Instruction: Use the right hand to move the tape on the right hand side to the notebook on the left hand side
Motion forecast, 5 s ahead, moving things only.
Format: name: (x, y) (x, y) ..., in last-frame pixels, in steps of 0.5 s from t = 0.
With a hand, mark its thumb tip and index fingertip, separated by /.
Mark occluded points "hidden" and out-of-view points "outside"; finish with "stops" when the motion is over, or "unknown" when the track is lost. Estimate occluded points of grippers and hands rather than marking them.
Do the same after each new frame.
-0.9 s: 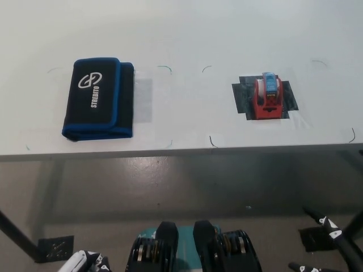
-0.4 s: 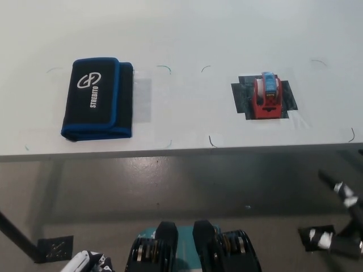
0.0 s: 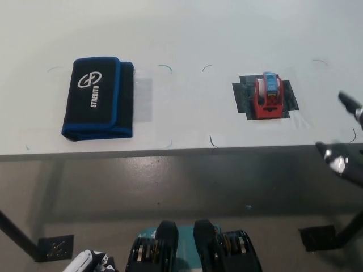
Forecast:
red tape dispenser: (268, 97) (268, 97) (268, 97) (268, 97) (268, 97) (268, 97) (268, 97) (268, 97) (239, 97) (214, 96) (196, 100)
right robot hand: (318, 144)/(340, 94) (297, 100)/(331, 41) (259, 43)/(286, 14) (264, 25)/(282, 13) (291, 19)/(309, 7) (287, 46)/(305, 36) (278, 68)/(294, 61) (275, 75)/(291, 68) (240, 73)/(254, 66) (213, 76)/(226, 69) (193, 84)/(209, 75)
left robot hand: (116, 271)/(111, 259) (116, 271)/(111, 258) (116, 271)/(110, 258) (114, 271)/(109, 257) (114, 271)/(108, 257) (115, 271)/(108, 255) (115, 271)/(107, 254) (115, 270)/(105, 253) (115, 268)/(106, 250) (116, 265)/(107, 246) (117, 264)/(107, 245)

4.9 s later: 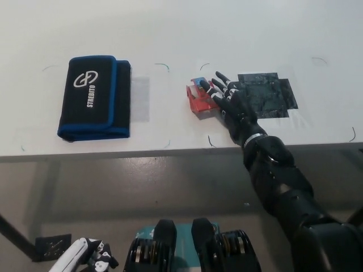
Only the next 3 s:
red tape dispenser: (204, 97) (165, 109) (154, 112) stops
right robot hand: (201, 82)/(217, 73) (162, 92)/(178, 81) (150, 94)/(166, 83) (199, 84)/(213, 72) (260, 94)/(275, 70) (287, 176)/(305, 132) (298, 236)/(319, 179)
left robot hand: (117, 265)/(107, 245) (118, 261)/(108, 243) (118, 260)/(108, 242) (118, 264)/(108, 246) (117, 268)/(108, 248) (116, 261)/(107, 242) (116, 256)/(107, 238)

